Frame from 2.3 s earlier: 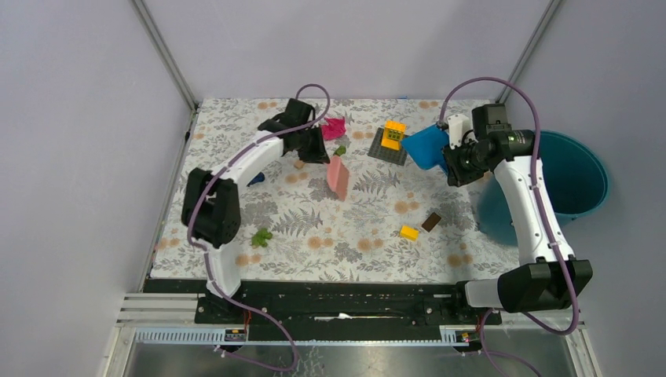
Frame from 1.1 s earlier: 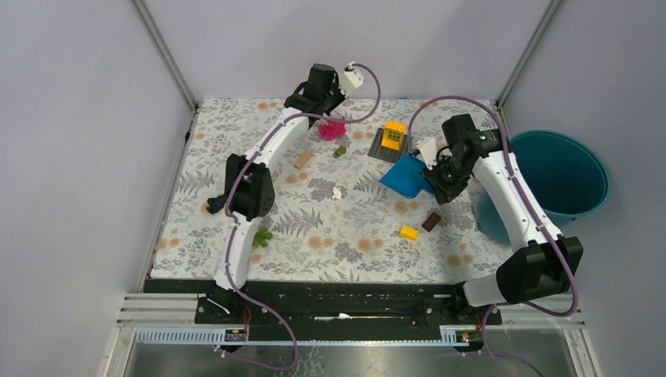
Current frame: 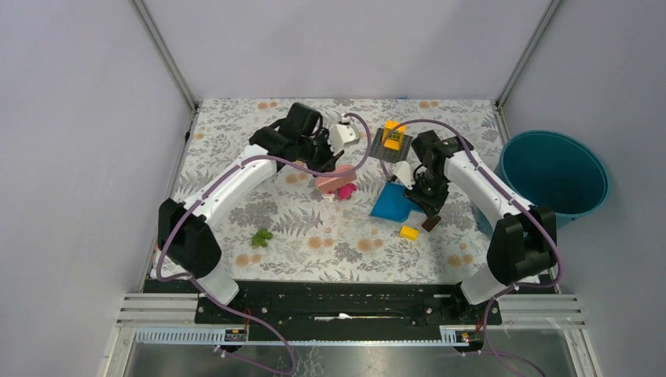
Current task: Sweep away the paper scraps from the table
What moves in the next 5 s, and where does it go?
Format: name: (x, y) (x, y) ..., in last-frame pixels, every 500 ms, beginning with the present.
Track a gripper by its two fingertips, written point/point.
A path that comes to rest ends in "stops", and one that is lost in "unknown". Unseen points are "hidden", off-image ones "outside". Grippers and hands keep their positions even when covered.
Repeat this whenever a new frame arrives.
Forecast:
pink hand brush: (334, 175) (306, 168) (309, 194) (333, 191) (329, 189) (264, 197) (266, 208) (290, 208) (300, 198) stops
blue dustpan: (398, 203) (388, 198) (381, 205) (370, 197) (365, 194) (359, 192) (354, 211) (349, 231) stops
large pink paper scrap: (342, 190) (334, 192) (334, 192) (356, 187) (358, 185) (354, 185) (346, 206) (338, 228) (339, 229) (343, 231) (346, 227)
white paper scrap: (332, 197) (333, 203) (333, 203) (353, 199) (354, 200) (350, 201) (346, 221) (342, 243) stops
large green paper scrap: (261, 237) (261, 237) (261, 237) (261, 237) (261, 237) (261, 237) (282, 235) (308, 231) (317, 228) (315, 227) (320, 221)
robot's left gripper: (333, 167)/(334, 168) (305, 156)/(307, 157) (307, 183)/(309, 184) (332, 177)/(333, 177) (325, 174)/(326, 175) (264, 183)/(266, 184) (246, 206)/(248, 207) (285, 191)/(287, 191) (299, 188)/(300, 188) (278, 188)/(279, 188) (303, 197)/(304, 197)
robot's right gripper: (430, 217)/(432, 213) (421, 205)/(422, 200) (411, 211)/(412, 207) (398, 202)/(400, 198) (394, 202)/(396, 198) (390, 203)/(392, 199) (382, 217)/(383, 212) (382, 231)/(382, 227) (380, 237)/(380, 233) (386, 240)/(386, 235) (379, 238)/(380, 234)

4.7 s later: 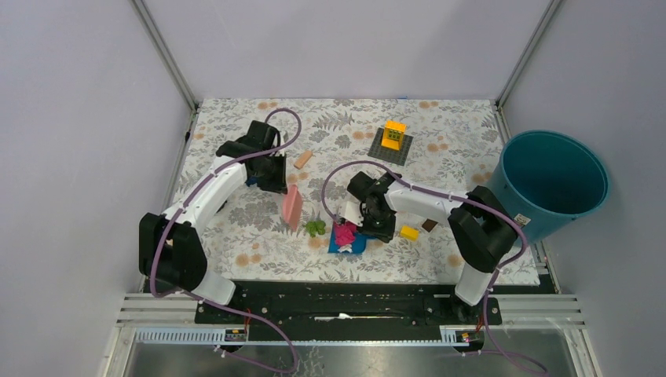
pink hand brush: (290, 202) (303, 195) (316, 187) (328, 172) (329, 160) (336, 148) (322, 122) (310, 108) (314, 113) (319, 117) (321, 119)
blue dustpan: (353, 235) (350, 226) (347, 216) (346, 207) (349, 197) (356, 190) (374, 156) (428, 115) (514, 97) (568, 142) (573, 158)
large pink paper scrap: (346, 232) (346, 223) (346, 214) (347, 205) (351, 195) (358, 188) (378, 158) (432, 116) (516, 94) (567, 140) (567, 152)
white paper scrap: (346, 248) (343, 238) (341, 228) (339, 218) (343, 207) (348, 200) (365, 169) (418, 129) (504, 110) (559, 155) (561, 167)
large green paper scrap: (315, 227) (324, 217) (333, 206) (340, 196) hidden (347, 179) (366, 147) (425, 101) (516, 76) (562, 118) hidden
robot's left gripper: (285, 192)/(286, 192) (307, 192)/(309, 192) (311, 178)/(312, 178) (320, 156)/(321, 156) (318, 149)/(320, 150) (326, 136)/(327, 136) (302, 91)/(304, 92) (297, 100)/(298, 101) (301, 104)/(303, 104) (307, 107)/(308, 107) (309, 108)/(310, 109)
robot's right gripper: (386, 241)/(387, 237) (379, 238)/(380, 234) (377, 231)/(379, 227) (376, 220)/(377, 216) (380, 210)/(382, 206) (387, 207)/(389, 203) (398, 190)/(400, 186) (440, 144)/(445, 141) (521, 140)/(528, 140) (582, 194)/(590, 194) (618, 186)/(625, 182)

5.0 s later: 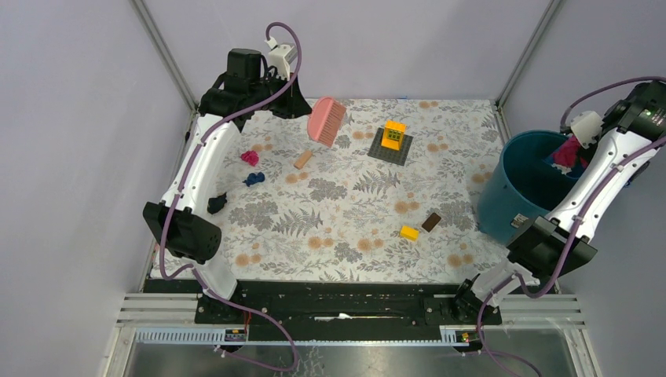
pink hand brush: (322, 119) (323, 120) (323, 120) (310, 117) (284, 120) hidden hidden (234, 192) (264, 173) (252, 140) (252, 150)
blue dustpan: (573, 159) (567, 170) (579, 138) (526, 108) (446, 116) (406, 149) (389, 175) (388, 189) (392, 197) (395, 201) (397, 206)
white paper scrap: (561, 168) (523, 184) hidden hidden hidden hidden hidden hidden hidden hidden hidden
small pink paper scrap: (250, 157) (250, 157) (250, 157) (250, 157) (250, 157) (250, 157) (250, 157) (250, 157) hidden (250, 157) (261, 168)
dark blue paper scrap: (254, 179) (254, 179) (254, 179) (254, 179) (254, 179) (254, 179) (254, 179) (270, 177) (288, 174) stops
black paper scrap: (216, 203) (216, 203) (216, 203) (216, 203) (216, 203) (216, 203) (216, 203) (248, 204) (297, 209) (315, 217) (315, 217)
robot's left gripper: (309, 108)/(310, 109) (310, 110)/(312, 110) (310, 110)/(312, 110) (300, 107)/(301, 107) (279, 114)/(281, 115) (242, 121)/(244, 122) (192, 172)/(194, 172) (231, 175)/(232, 175) (278, 186)/(279, 186) (243, 127)/(244, 128) (252, 143)/(253, 144)
robot's right gripper: (619, 186)/(625, 181) (624, 189)/(629, 183) (637, 163)/(643, 157) (574, 136)/(580, 131) (486, 134)/(490, 129) (425, 188)/(427, 184) (418, 204)/(420, 201) (420, 214)/(422, 211) (425, 219)/(427, 216) (426, 221)/(429, 218) (428, 228)/(431, 224)

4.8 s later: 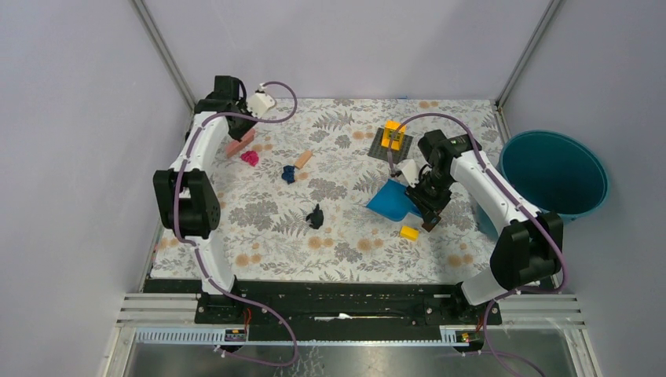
pink hand brush: (240, 140) (266, 163) (282, 184) (268, 182) (296, 207) (307, 194) (285, 147) (272, 155) (287, 177) (309, 190) (318, 189)
blue dustpan: (395, 202) (400, 210) (384, 220) (363, 225) (350, 223) (350, 220) (353, 215) (355, 215) (353, 213) (349, 211) (346, 212)
small pink paper scrap: (250, 157) (274, 181) (302, 207) (304, 208) (319, 212) (344, 216) (350, 209) (353, 209) (352, 207) (348, 206) (346, 205)
dark blue paper scrap: (288, 174) (288, 174) (288, 174) (288, 174) (288, 174) hidden (288, 174) (291, 176) (304, 189) (325, 208) (332, 212)
black paper scrap: (315, 217) (315, 217) (315, 217) (315, 217) (327, 221) (348, 228) (353, 223) (355, 223) (353, 221) (349, 220) (347, 220)
robot's left gripper: (241, 133)/(243, 134) (264, 155)/(265, 156) (274, 174)/(276, 175) (256, 175)/(257, 176) (289, 200)/(290, 199) (300, 186)/(301, 185) (278, 136)/(280, 137) (266, 146)/(267, 147) (283, 168)/(285, 169) (308, 181)/(309, 182) (312, 173)/(313, 174)
robot's right gripper: (427, 223)/(429, 220) (431, 231)/(433, 227) (418, 233)/(420, 229) (394, 231)/(394, 227) (379, 228)/(380, 224) (377, 229)/(379, 225) (386, 223)/(388, 219) (389, 225)/(391, 221) (388, 226)/(390, 221) (382, 222)/(383, 218) (380, 224)/(381, 220)

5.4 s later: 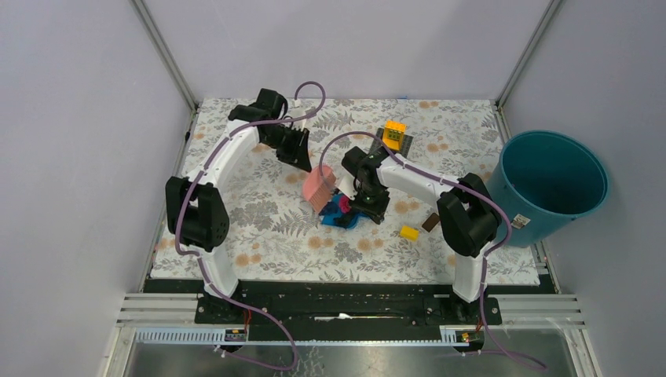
pink hand brush: (316, 184) (295, 174) (300, 174) (300, 172) (281, 167) (314, 185) (319, 184) (316, 172) (306, 158) (276, 148) (272, 156)
blue dustpan: (344, 210) (347, 210) (347, 211) (349, 212) (348, 212) (343, 209) (343, 210) (340, 205) (339, 200) (343, 179) (376, 137)
small pink paper scrap: (344, 203) (346, 204) (346, 205) (348, 206) (347, 206) (344, 204) (346, 206) (343, 200) (342, 194) (349, 174) (384, 134)
dark blue paper scrap: (329, 209) (300, 193) (300, 193) (300, 193) (302, 194) (328, 206) (333, 209) (325, 203) (322, 198) (325, 176) (357, 131)
black paper scrap: (344, 219) (344, 219) (345, 219) (347, 222) (346, 221) (341, 218) (342, 218) (339, 214) (338, 208) (342, 188) (373, 148)
robot's left gripper: (309, 169)/(311, 169) (288, 165)/(289, 165) (304, 166)/(305, 167) (294, 161)/(296, 161) (280, 158)/(282, 159) (310, 173)/(311, 173) (314, 171)/(315, 171) (308, 161)/(310, 161) (302, 141)/(303, 142) (271, 144)/(273, 144) (266, 146)/(268, 147)
robot's right gripper: (378, 222)/(380, 218) (378, 222)/(380, 218) (378, 223)/(380, 219) (380, 225)/(382, 221) (380, 225)/(382, 221) (375, 221)/(376, 217) (375, 223)/(376, 219) (371, 218)/(373, 214) (370, 216)/(372, 212) (375, 201)/(377, 196) (401, 166)/(404, 163)

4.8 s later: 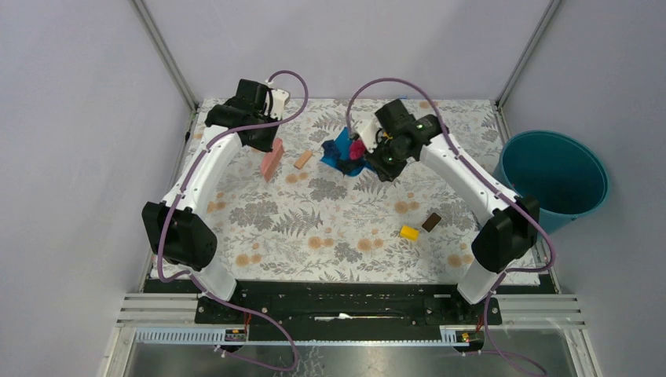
pink hand brush: (272, 156) (273, 155) (279, 154) (285, 153) (287, 154) (288, 152) (290, 152) (296, 151) (314, 175) (322, 206) (313, 233)
blue dustpan: (350, 154) (408, 115) (503, 104) (567, 151) (582, 155) (575, 163) (577, 133) (544, 83) (444, 124) (380, 176) (370, 191)
small pink paper scrap: (358, 150) (418, 113) (510, 102) hidden (560, 157) hidden hidden hidden hidden hidden hidden
dark blue paper scrap: (331, 149) (391, 108) (484, 91) (556, 145) hidden hidden hidden hidden hidden hidden hidden
black paper scrap: (348, 165) (404, 126) (495, 115) (558, 162) (571, 173) (557, 169) hidden hidden hidden hidden hidden
robot's left gripper: (268, 147)/(269, 147) (268, 146)/(270, 147) (275, 145)/(277, 145) (280, 143)/(282, 143) (283, 144)/(284, 145) (283, 142)/(285, 143) (284, 142)/(286, 142) (288, 142)/(290, 142) (311, 146)/(312, 146) (310, 201)/(311, 201) (296, 218)/(306, 216)
robot's right gripper: (382, 179)/(384, 175) (432, 151)/(437, 149) (510, 149)/(517, 148) (580, 200)/(588, 200) (624, 194)/(631, 190) (625, 193)/(631, 188) (628, 173)/(636, 169) (576, 125)/(584, 124) (432, 149)/(436, 146) (413, 212)/(416, 208) (396, 212)/(399, 209)

